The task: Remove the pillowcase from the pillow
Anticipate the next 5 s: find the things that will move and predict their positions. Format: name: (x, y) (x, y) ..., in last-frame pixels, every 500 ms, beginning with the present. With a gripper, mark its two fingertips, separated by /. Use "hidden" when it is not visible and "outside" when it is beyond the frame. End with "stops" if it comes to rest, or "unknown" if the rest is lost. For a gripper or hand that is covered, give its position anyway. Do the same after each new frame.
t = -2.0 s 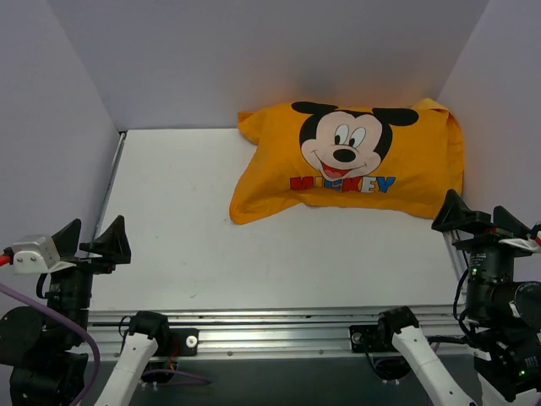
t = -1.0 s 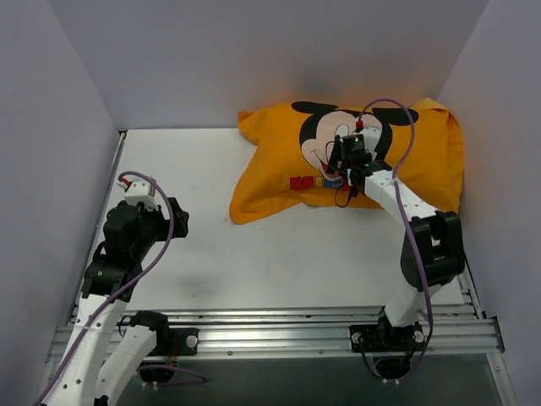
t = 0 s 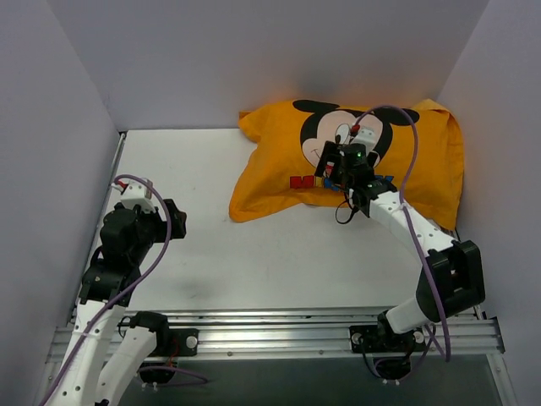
orange Mickey Mouse pillowcase: (349, 157) (347, 157) (337, 156) (275, 225) (280, 235) (259, 225) (254, 219) (249, 228) (251, 229) (256, 221) (289, 179)
robot's left gripper: (155, 215)/(186, 213) (157, 216)/(187, 213) (157, 216)/(187, 213) (161, 195)/(191, 193) (212, 189)/(238, 187) (209, 234)/(235, 231) (204, 210)/(233, 207) (195, 239)/(220, 230) (199, 239)/(223, 228) (202, 240)/(225, 229) (231, 196)/(255, 187)
robot's right gripper: (320, 164)/(347, 170) (312, 155)/(322, 162) (304, 164)/(305, 164) (269, 235)/(280, 234) (321, 222)/(341, 231) (299, 190)/(323, 195) (299, 179)/(318, 184) (276, 209)/(296, 208) (275, 188)/(293, 192) (265, 193)/(265, 194) (268, 148)/(268, 148)

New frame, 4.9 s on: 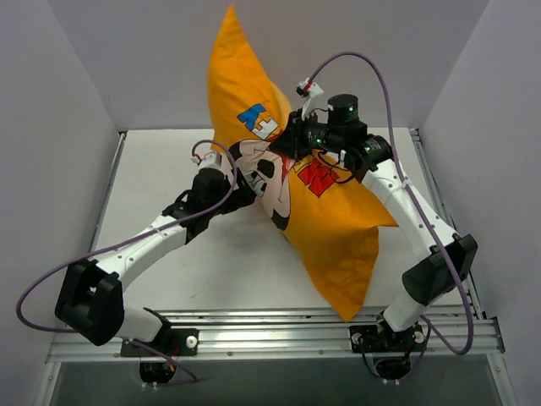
orange Mickey Mouse pillowcase: (296, 172) (245, 226) (233, 243) (234, 240) (230, 219) (223, 220) (229, 228) (223, 218) (223, 217) (223, 217) (224, 211)
robot's left gripper: (231, 201)/(255, 192) (188, 227)/(213, 218) (184, 221)/(213, 215) (186, 222)/(213, 214) (218, 224)/(244, 227) (172, 199)/(201, 193) (198, 224)/(222, 218) (207, 236)/(231, 234) (216, 241)/(240, 237) (219, 238)/(242, 233) (225, 230)/(228, 230)
robot's right gripper: (269, 145)/(270, 145) (236, 226)/(250, 214) (271, 234)/(291, 224) (273, 246)/(292, 240) (273, 148)/(297, 148) (263, 227)/(285, 224) (264, 196)/(283, 200) (266, 163)/(288, 163) (259, 230)/(282, 227) (259, 253)/(269, 252) (294, 245)/(294, 245)

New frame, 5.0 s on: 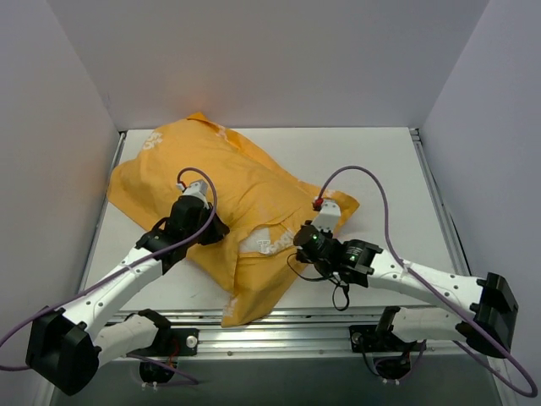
orange Mickey Mouse pillowcase: (224, 211) (222, 206) (221, 206) (222, 204) (222, 204) (221, 203) (221, 203) (221, 203) (215, 204) stops
robot's left gripper: (226, 229)/(227, 229) (222, 224)/(222, 224) (225, 225)/(225, 225) (221, 225)/(221, 225) (234, 220)/(243, 221) (283, 211)/(299, 220) (277, 213)/(298, 224) (282, 218)/(282, 218) (275, 219)/(275, 219) (263, 228)/(263, 228) (246, 234)/(247, 234)
robot's right gripper: (298, 244)/(298, 244) (329, 249)/(329, 249) (275, 213)/(299, 213) (312, 216)/(320, 217) (307, 224)/(307, 224) (298, 220)/(298, 220) (298, 219)/(298, 219) (299, 220)/(299, 220) (305, 205)/(305, 205) (313, 207)/(313, 207) (330, 219)/(330, 219)

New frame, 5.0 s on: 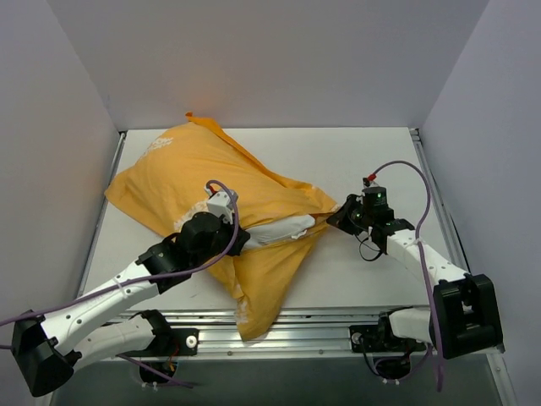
orange Mickey Mouse pillowcase: (216, 207) (217, 207) (221, 198) (222, 195) (220, 190) (208, 179) (196, 175) (197, 179) (199, 180) (207, 180) (197, 170)
white pillow: (221, 206) (223, 203) (227, 194) (229, 191) (227, 186) (214, 174) (203, 171) (204, 174) (206, 175) (213, 174) (204, 165)
robot's left gripper: (247, 234)/(247, 234) (271, 220)/(271, 220) (291, 200)/(291, 200) (294, 193)/(294, 193) (286, 181)/(286, 181) (268, 149)/(268, 149) (260, 146)/(260, 145) (264, 152)/(264, 152) (266, 155)/(266, 155) (261, 129)/(261, 129) (247, 117)/(247, 116)
robot's right gripper: (330, 220)/(330, 220) (317, 224)/(317, 224) (320, 195)/(337, 200) (276, 243)/(290, 243) (286, 239)/(286, 239) (303, 270)/(303, 270) (295, 262)/(304, 260) (264, 246)/(281, 237) (262, 241)/(263, 240) (281, 247)/(281, 247) (299, 274)/(299, 274)

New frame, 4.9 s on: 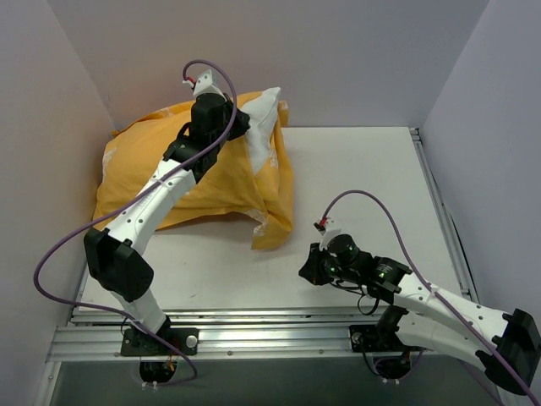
orange Mickey Mouse pillowcase: (196, 167) (199, 183) (200, 192) (201, 194) (205, 192) (207, 194) (203, 201) stops
white pillow: (203, 162) (207, 178) (208, 187) (209, 189) (214, 188) (217, 190) (213, 198) (211, 203) (211, 203) (211, 203) (215, 202)
robot's left gripper: (247, 116)/(248, 116) (266, 148)/(267, 148) (279, 172)/(279, 172) (276, 175)/(276, 175) (275, 162)/(275, 162) (278, 150)/(278, 150) (279, 174)/(280, 174) (263, 176)/(279, 176) (225, 226)/(248, 226) (242, 266)/(265, 268) (251, 257)/(251, 257)
robot's right gripper: (299, 273)/(299, 273) (284, 236)/(294, 235) (274, 205)/(289, 206) (283, 228)/(297, 230) (297, 240)/(300, 241) (307, 242)/(312, 243) (289, 226)/(311, 222) (272, 233)/(278, 231) (274, 231)/(275, 231) (273, 227)/(273, 227) (279, 224)/(279, 224)

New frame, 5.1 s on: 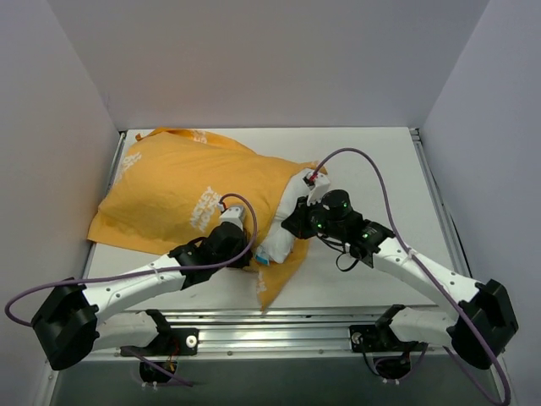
orange Mickey Mouse pillowcase: (202, 205) (230, 191) (242, 186) (238, 184) (238, 184) (238, 184) (223, 176) (215, 173) (218, 175) (234, 193) (231, 197)
white pillow: (216, 202) (256, 194) (261, 207) (261, 204) (261, 204) (261, 204) (246, 200) (239, 197) (243, 203) (272, 221) (274, 223)
robot's left gripper: (250, 254)/(250, 254) (226, 225)/(226, 225) (216, 222)/(222, 220) (241, 192)/(265, 199) (305, 169)/(325, 186) (322, 197)/(326, 202) (297, 197)/(297, 197) (291, 193)/(291, 193) (271, 151)/(271, 151) (259, 149)/(259, 149) (238, 158)/(259, 158)
robot's right gripper: (283, 222)/(283, 222) (317, 211)/(317, 211) (300, 268)/(300, 268) (292, 240)/(316, 235) (338, 218)/(368, 227) (341, 219)/(367, 232) (306, 220)/(328, 230) (299, 217)/(301, 218) (297, 207)/(298, 207) (324, 210)/(325, 210) (332, 222)/(333, 222)

